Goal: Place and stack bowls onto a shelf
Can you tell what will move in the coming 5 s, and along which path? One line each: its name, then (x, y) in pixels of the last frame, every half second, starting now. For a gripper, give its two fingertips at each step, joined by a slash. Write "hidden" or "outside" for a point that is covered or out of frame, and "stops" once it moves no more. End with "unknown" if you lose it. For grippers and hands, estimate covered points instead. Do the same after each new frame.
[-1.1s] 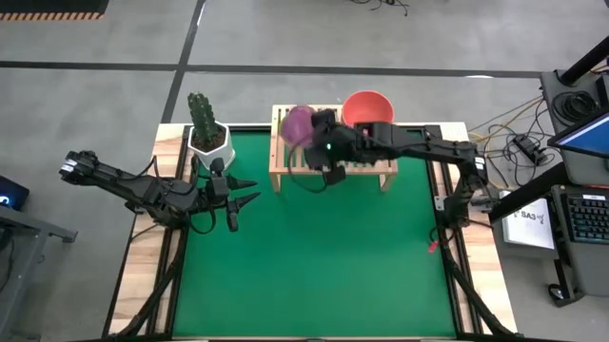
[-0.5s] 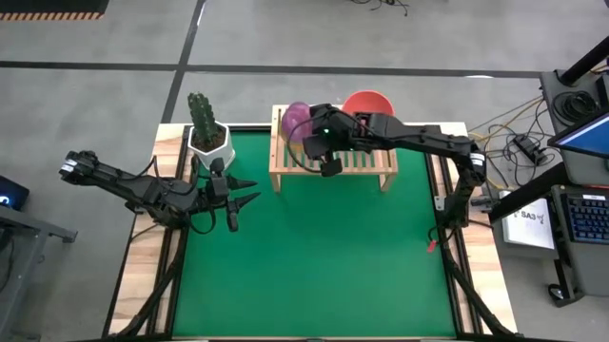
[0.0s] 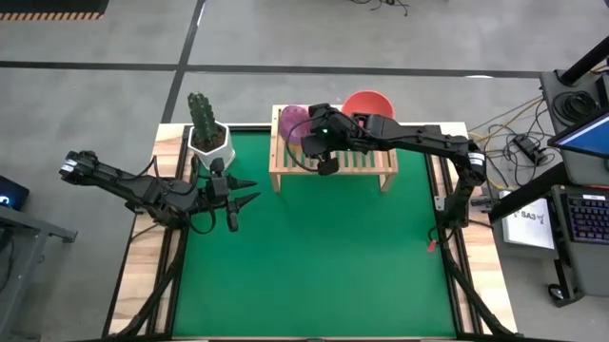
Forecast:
robot's left gripper: (258, 184)/(260, 192) (258, 184)/(260, 192) (258, 185)/(260, 193) (257, 195)/(258, 203) (242, 188)/(243, 195) (226, 180)/(228, 187) (232, 185)/(234, 191) (238, 193)/(239, 199) (242, 203)/(243, 208) stops
robot's right gripper: (306, 139)/(306, 138) (308, 136)/(308, 130) (314, 165)/(313, 164) (344, 182)/(344, 182) (379, 186)/(379, 186) (395, 186)/(395, 186) (401, 189)/(401, 189) (385, 202)/(385, 202) (383, 195)/(383, 195) stops

